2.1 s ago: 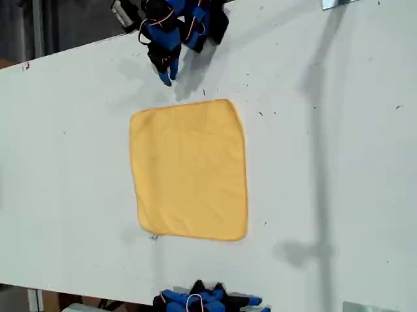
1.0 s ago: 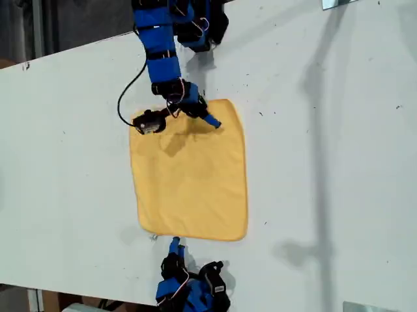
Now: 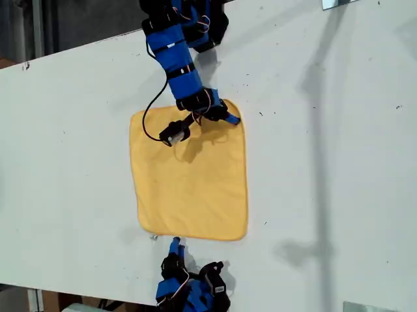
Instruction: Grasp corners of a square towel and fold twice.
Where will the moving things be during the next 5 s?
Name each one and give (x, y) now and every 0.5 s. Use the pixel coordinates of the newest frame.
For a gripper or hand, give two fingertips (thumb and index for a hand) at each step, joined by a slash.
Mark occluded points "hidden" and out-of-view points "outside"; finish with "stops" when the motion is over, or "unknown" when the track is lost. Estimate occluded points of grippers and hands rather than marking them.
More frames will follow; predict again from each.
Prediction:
yellow towel: (190, 170) (190, 170) (190, 170) (190, 169) (190, 169) (185, 169) (165, 172) (136, 175) (134, 176) (140, 175) (145, 174)
left gripper: (238, 122)/(223, 110) (231, 116)/(229, 113) (231, 116)/(229, 113) (231, 116)/(229, 113) (230, 116)/(228, 112) (223, 115)/(221, 112) (173, 120)/(173, 116) (110, 126)/(112, 123) (108, 126)/(110, 123) (122, 124)/(123, 121) (135, 123)/(136, 119)
right gripper: (177, 238)/(182, 246) (183, 236)/(188, 245) (211, 230)/(216, 241) (233, 227)/(236, 238) (241, 228)/(243, 234) (220, 228)/(222, 231) (179, 233)/(180, 236) (124, 244)/(127, 247) (123, 242)/(126, 246) (135, 237)/(138, 241) (147, 232)/(150, 236)
human hand: outside outside outside outside outside outside outside (396, 51)/(391, 40) (401, 50)/(395, 42) (408, 49)/(401, 44) (414, 47)/(407, 45)

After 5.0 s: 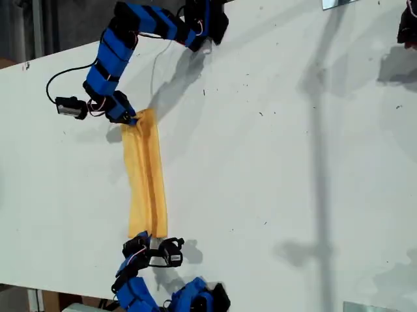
yellow towel: (145, 174) (144, 174) (144, 173) (144, 173) (143, 168) (141, 157) (137, 146) (135, 155) (137, 166) (137, 168) (137, 169)
left gripper: (135, 123)/(136, 119) (139, 135)/(138, 116) (138, 129)/(138, 109) (134, 126)/(136, 105) (135, 119)/(136, 107) (137, 106)/(136, 99) (130, 99)/(130, 91) (120, 128)/(120, 121) (127, 169)/(127, 163) (125, 178)/(126, 171) (123, 185)/(124, 170)
right gripper: (147, 232)/(150, 236) (148, 223)/(153, 235) (153, 223)/(158, 235) (151, 237)/(157, 244) (152, 247)/(161, 253) (154, 253)/(164, 259) (159, 249)/(169, 256) (163, 246)/(173, 253) stops
human hand: (414, 47)/(407, 45) outside outside (410, 41)/(407, 28) (403, 39)/(396, 24) (398, 38)/(388, 21) outside outside (412, 123)/(404, 91) (401, 128)/(394, 96) (401, 133)/(393, 109)

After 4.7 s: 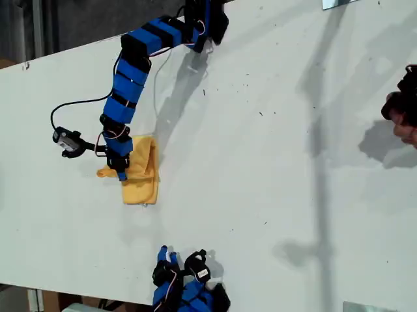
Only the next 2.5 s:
left gripper: (123, 180)/(124, 174) (122, 188)/(124, 168) (125, 186)/(126, 161) (156, 129)/(155, 108) (167, 107)/(168, 95) (178, 87)/(181, 83)
human hand: (395, 131)/(389, 98) (405, 135)/(395, 117) outside outside outside outside

